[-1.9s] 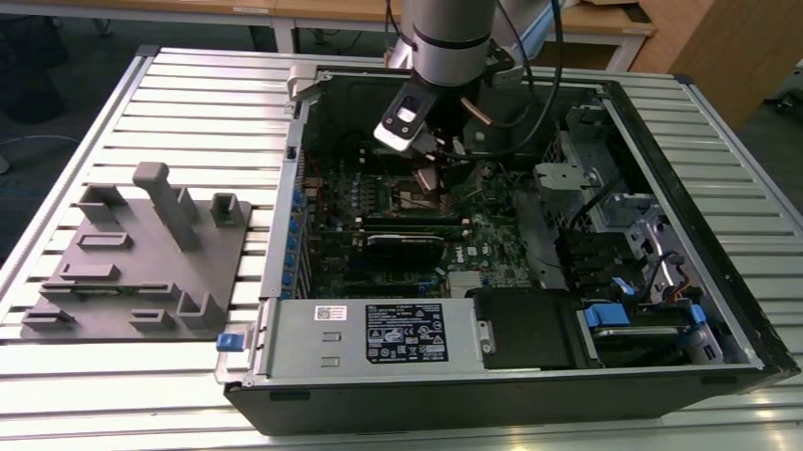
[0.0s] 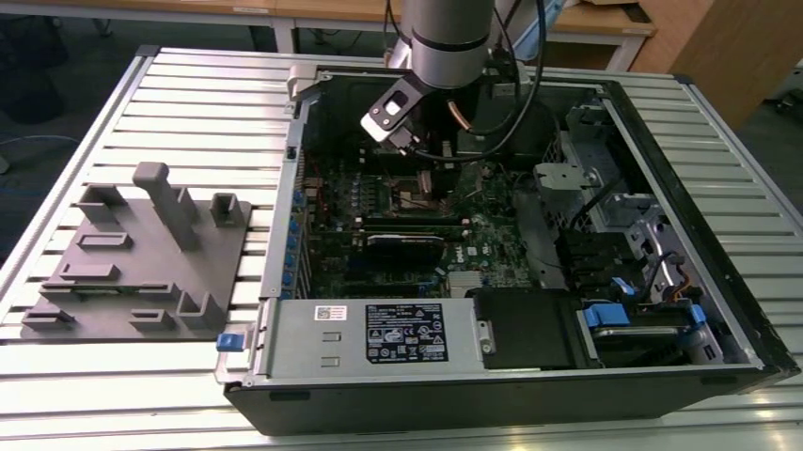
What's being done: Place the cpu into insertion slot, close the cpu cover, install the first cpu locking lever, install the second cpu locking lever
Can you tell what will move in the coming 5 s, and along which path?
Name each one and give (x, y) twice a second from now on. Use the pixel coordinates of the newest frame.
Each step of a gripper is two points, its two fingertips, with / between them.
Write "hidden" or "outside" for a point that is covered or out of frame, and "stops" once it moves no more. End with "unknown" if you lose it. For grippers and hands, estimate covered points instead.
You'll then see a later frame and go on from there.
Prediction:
silver CPU chip: (434, 180) (432, 180) (431, 180) (429, 181) (426, 182) (423, 184) (422, 185) (421, 185) (420, 185) stops
gripper: (437, 202)/(433, 178) (433, 202)/(430, 179) (432, 202)/(428, 179) (431, 201)/(427, 177) (426, 203)/(422, 180) (425, 204)/(422, 181) (423, 205)/(420, 181) stops

